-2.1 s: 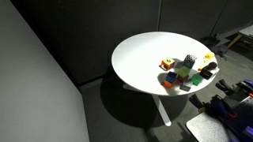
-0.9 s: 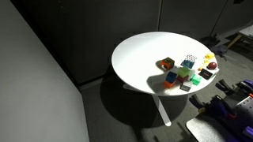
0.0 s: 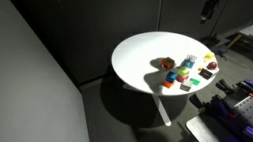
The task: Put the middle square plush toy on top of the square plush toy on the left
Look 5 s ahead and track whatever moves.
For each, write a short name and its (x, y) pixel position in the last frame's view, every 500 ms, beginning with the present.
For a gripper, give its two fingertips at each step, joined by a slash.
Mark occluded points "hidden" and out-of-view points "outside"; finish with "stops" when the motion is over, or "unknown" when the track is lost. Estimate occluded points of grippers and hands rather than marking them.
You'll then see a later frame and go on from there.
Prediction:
gripper: (209, 19)/(203, 24) (205, 31)/(197, 36) (204, 38)/(195, 42) (202, 36)/(193, 41) (202, 36)/(193, 40) (202, 37)/(193, 41) (203, 40)/(194, 44) (202, 46)/(195, 50) (200, 50)/(194, 54) (195, 50)/(189, 55) (192, 53)/(187, 58)

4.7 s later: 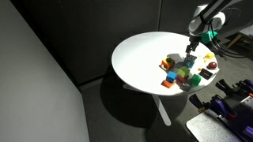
blue plush cube with black-and-white patterned top: (189, 62) (189, 62) (190, 62) (191, 61) (190, 58) (187, 53) (185, 47) (180, 47) (176, 50) (173, 52) (171, 54)
gripper: (193, 51)/(187, 56) (192, 54)/(187, 59) (192, 56)/(187, 61) (192, 57)/(189, 59) (193, 53)/(192, 54) (192, 46)/(192, 47) (187, 42)/(186, 42) (181, 43)/(180, 44) (178, 46)/(177, 47) (175, 48)/(174, 49) (172, 49)/(171, 49)

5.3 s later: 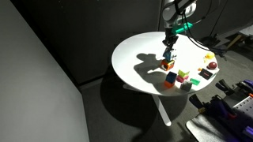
gripper: (170, 50)/(169, 50) (170, 51)/(169, 52) (170, 52)/(169, 53) (171, 52)/(168, 54) (174, 50)/(165, 54) (174, 49)/(166, 53) (176, 45)/(168, 49) (181, 40)/(172, 44) (186, 34)/(177, 38) (193, 30)/(183, 34) (203, 28)/(193, 32)

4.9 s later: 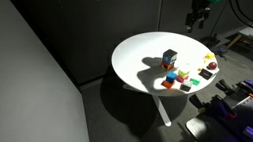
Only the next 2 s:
gripper: (200, 29)/(190, 33) (210, 25)/(199, 29) (219, 22)/(207, 26) (222, 21)/(211, 25) (223, 21)/(212, 25)

